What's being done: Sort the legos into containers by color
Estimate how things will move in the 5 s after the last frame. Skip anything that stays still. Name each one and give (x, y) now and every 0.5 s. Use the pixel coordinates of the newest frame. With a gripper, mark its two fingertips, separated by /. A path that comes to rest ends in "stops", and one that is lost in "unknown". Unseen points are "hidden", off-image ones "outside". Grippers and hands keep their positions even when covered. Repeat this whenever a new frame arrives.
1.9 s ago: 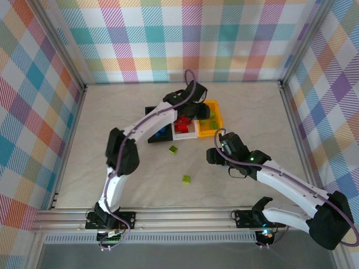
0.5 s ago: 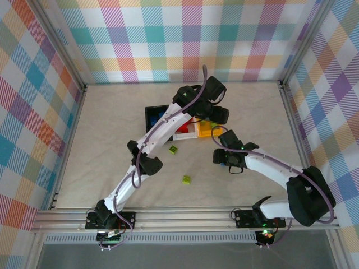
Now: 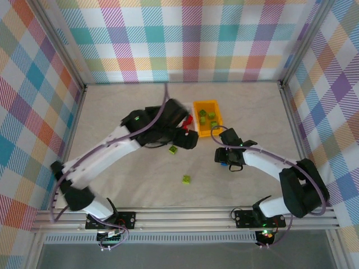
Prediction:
blue lego brick: (224, 163) (224, 163) hidden (159, 127) stops
robot's left gripper: (173, 132)/(193, 138) (128, 159)/(149, 155) (127, 166)/(145, 158) (131, 170)/(148, 163) (132, 170)/(149, 163) (133, 168)/(149, 161) stops
robot's right gripper: (219, 157)/(232, 159) (220, 158)/(226, 159) (187, 139)/(193, 139) (155, 120)/(161, 119) (159, 126)/(172, 124) (181, 174)/(195, 169) (181, 183)/(193, 177) (184, 181)/(191, 177) (194, 134)/(202, 133) (195, 114)/(207, 115) (173, 144)/(187, 140)

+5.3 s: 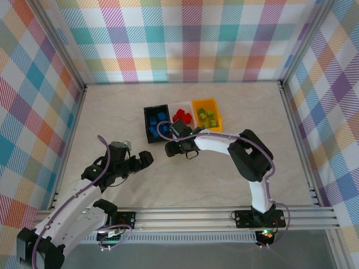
robot's left gripper: (135, 167)/(150, 158) (135, 168)/(150, 159) (134, 167)/(150, 158) (134, 167)/(150, 158) (133, 160)/(148, 151) (124, 141)/(140, 130) (101, 133)/(119, 124) (105, 139)/(123, 134) (112, 136)/(130, 133) (109, 135)/(128, 132) (109, 135)/(128, 132)
robot's right gripper: (170, 151)/(183, 147) (168, 151)/(176, 148) (175, 146)/(180, 144) (203, 112)/(209, 112) (199, 108)/(214, 110) (186, 127)/(203, 125) (196, 131)/(213, 128) (203, 125)/(222, 124) (216, 119)/(235, 120) (248, 126)/(268, 128) (240, 133)/(258, 134)

